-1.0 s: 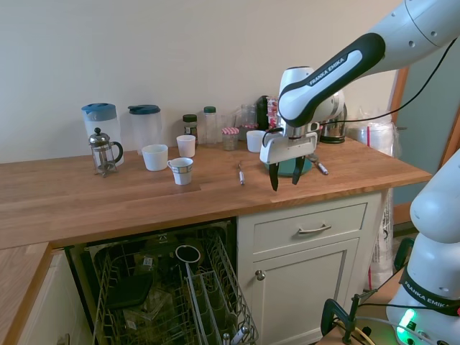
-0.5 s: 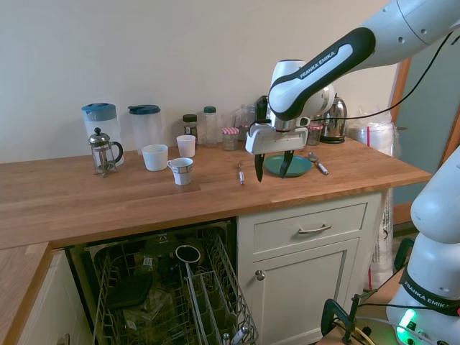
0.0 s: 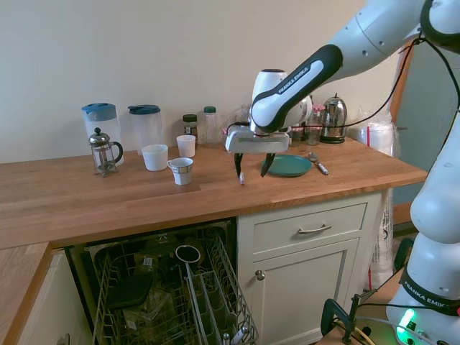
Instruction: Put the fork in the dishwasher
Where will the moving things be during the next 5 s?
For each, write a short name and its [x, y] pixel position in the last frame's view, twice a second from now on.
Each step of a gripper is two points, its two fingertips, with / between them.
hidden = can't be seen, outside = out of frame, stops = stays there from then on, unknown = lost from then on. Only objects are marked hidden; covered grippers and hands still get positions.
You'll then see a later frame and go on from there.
white-handled fork: [241, 175] [241, 175] [241, 175] [241, 175] [241, 175] [241, 175] [243, 166] [248, 160] [245, 191] [244, 226] [240, 263]
robot gripper: [239, 178]/[262, 177] [233, 178]/[256, 177] [231, 181]/[254, 181] [235, 181]/[253, 181] [238, 181]/[247, 180] [239, 180]/[244, 180] [243, 171]/[247, 171] [252, 165]/[257, 162] [251, 194]/[257, 191] [250, 227]/[257, 224] [243, 263]/[249, 259]

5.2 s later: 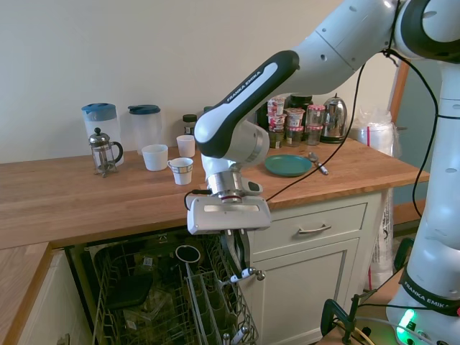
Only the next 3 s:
white-handled fork: [238, 277] [230, 284] [228, 287] [226, 290] [224, 294] [217, 303] [217, 303]
robot gripper: [240, 277]/[246, 273] [230, 284]/[236, 279] [229, 286]/[235, 282] [228, 289]/[233, 285] [225, 291]/[233, 287] [219, 292]/[234, 288] [209, 289]/[235, 288]

